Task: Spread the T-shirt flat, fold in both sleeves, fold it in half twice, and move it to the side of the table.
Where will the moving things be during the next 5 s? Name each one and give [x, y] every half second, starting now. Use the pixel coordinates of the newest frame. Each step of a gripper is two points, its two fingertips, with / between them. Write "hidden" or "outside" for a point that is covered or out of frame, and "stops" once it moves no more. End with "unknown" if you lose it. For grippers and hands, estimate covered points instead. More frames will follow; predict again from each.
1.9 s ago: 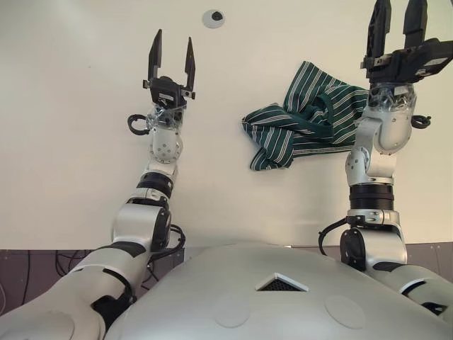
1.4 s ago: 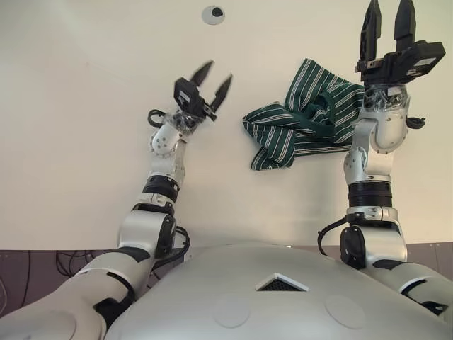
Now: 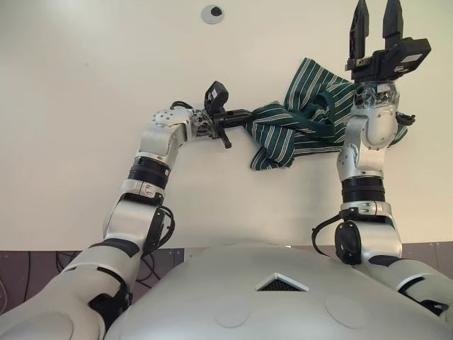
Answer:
green striped T-shirt: [320, 120] [300, 125] [280, 129] [273, 131] [271, 129] [268, 125] [248, 50] [227, 3] [240, 1] [253, 18] [256, 96]
left gripper: [252, 113]/[255, 118] [234, 144]/[236, 149] [215, 176]/[217, 181] [210, 188]/[211, 194] [210, 168]/[211, 174] [207, 118]/[208, 124] outside outside outside outside [155, 91]/[155, 95]
right gripper: [362, 0]/[394, 0] [332, 49]/[354, 42] [302, 99]/[314, 84] [288, 112]/[294, 100] [288, 97]/[292, 90] [293, 76]/[295, 71] outside outside outside outside [353, 89]/[354, 82]

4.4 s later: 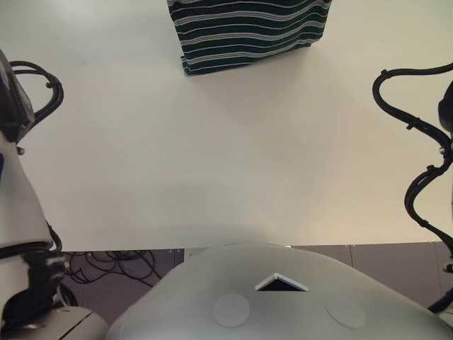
green striped T-shirt: [249, 4] [260, 78] [244, 150] [247, 150] [261, 150] [275, 150] [263, 145] [249, 146] [251, 147] [251, 147] [251, 151]
left gripper: outside [152, 46]/[152, 50] [168, 227]/[165, 233] [187, 215]/[180, 230] [199, 190]/[195, 205] [210, 164]/[209, 180] [223, 134]/[222, 149] [202, 142]/[200, 157] [205, 166]/[202, 184] [210, 200]/[212, 215] [210, 210]/[208, 229]
right gripper: outside [366, 50]/[367, 42] [316, 211]/[315, 202] [329, 215]/[323, 196] [343, 192]/[340, 172] [356, 169]/[357, 148] [335, 187]/[333, 166] [326, 180]/[325, 157] [306, 189]/[304, 167] [309, 200]/[306, 178] [315, 217]/[312, 195]

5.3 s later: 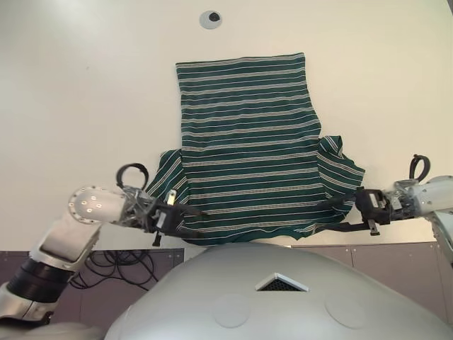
green striped T-shirt: [251, 153] [251, 153] [251, 153] [252, 153] [255, 152] [258, 151] [260, 151] [260, 151] [260, 151] [260, 150] [257, 149]
left gripper: [210, 215]/[206, 237] [160, 179]/[168, 191] [149, 180]/[156, 190] [165, 183]/[171, 192] [191, 182]/[196, 189] [217, 181]/[221, 187] [234, 177]/[239, 186] [232, 159]/[241, 172] [227, 138]/[237, 150] stops
right gripper: [319, 227]/[315, 206] [318, 213]/[318, 192] [317, 210]/[317, 189] [318, 207]/[318, 185] [320, 202]/[320, 181] [321, 198]/[321, 176] [335, 184]/[339, 166] [356, 169]/[363, 159] [357, 174]/[361, 168] [349, 174]/[351, 170] [326, 169]/[328, 166]

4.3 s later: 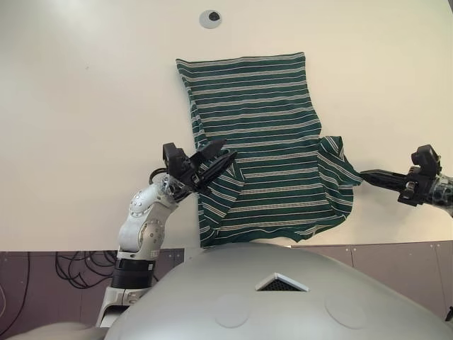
green striped T-shirt: [260, 151] [258, 150] [256, 149] [256, 148] [255, 145] [251, 131] [250, 127] [250, 127] [250, 129] [249, 132] [250, 142]
left gripper: [227, 140]/[237, 152] [227, 137]/[237, 149] [225, 134]/[236, 146] [214, 124]/[225, 136] [190, 82]/[207, 92] [165, 24]/[191, 26] [167, 100]/[180, 128] [193, 185]/[194, 212] [211, 188]/[208, 209] [219, 196]/[215, 208] [213, 208]/[212, 215]
right gripper: [358, 176]/[360, 172] [335, 171]/[337, 167] [312, 168]/[314, 164] [287, 161]/[291, 154] [266, 110]/[277, 96] [270, 66]/[284, 47] [328, 113]/[340, 94] [339, 186]/[342, 167] [322, 193]/[322, 180] [315, 199]/[314, 192] [317, 211]/[316, 204]

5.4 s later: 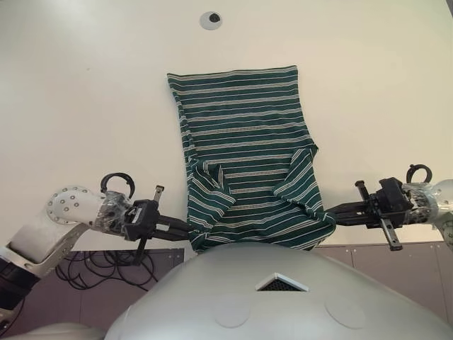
green striped T-shirt: [249, 161] [243, 130] [239, 106] [240, 103] [240, 99] [243, 108] [251, 129] [255, 137] [250, 133] [246, 132] [247, 133]
left gripper: [195, 228]/[194, 236] [183, 141]/[184, 148] [174, 71]/[178, 78] [192, 74]/[197, 87] [209, 77]/[217, 96] [207, 88]/[207, 108] [183, 84]/[181, 102] [226, 135]/[227, 154] [231, 151]/[229, 168] [192, 125]/[199, 148] [178, 149]/[183, 169]
right gripper: [326, 220]/[326, 212] [316, 144]/[318, 135] [297, 80]/[302, 72] [288, 82]/[298, 66] [278, 85]/[293, 60] [275, 114]/[284, 87] [265, 137]/[272, 106] [279, 141]/[289, 109] [284, 162]/[291, 131] [305, 161]/[313, 130] [306, 178]/[312, 150]

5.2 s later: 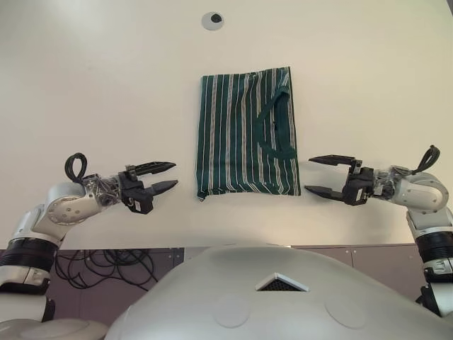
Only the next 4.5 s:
green striped T-shirt: [247, 133] [247, 133] [247, 133] [247, 154] [248, 177] [245, 160] [236, 148] [229, 140] [338, 103] [364, 96]
left gripper: [176, 164]/[178, 181] [200, 169]/[199, 184] [206, 173]/[203, 183] [205, 197]/[202, 205] [199, 207]/[199, 216] [190, 160]/[192, 168] [178, 131]/[183, 135] [165, 102]/[170, 102] [133, 68]/[140, 64] [111, 46]/[125, 43]
right gripper: [304, 187]/[308, 160] [293, 191]/[292, 171] [291, 192]/[289, 180] [300, 205]/[299, 198] [307, 194]/[309, 186] [295, 135]/[300, 125] [289, 99]/[300, 85] [244, 110]/[260, 91] [367, 55]/[393, 50] [319, 44]/[349, 37]

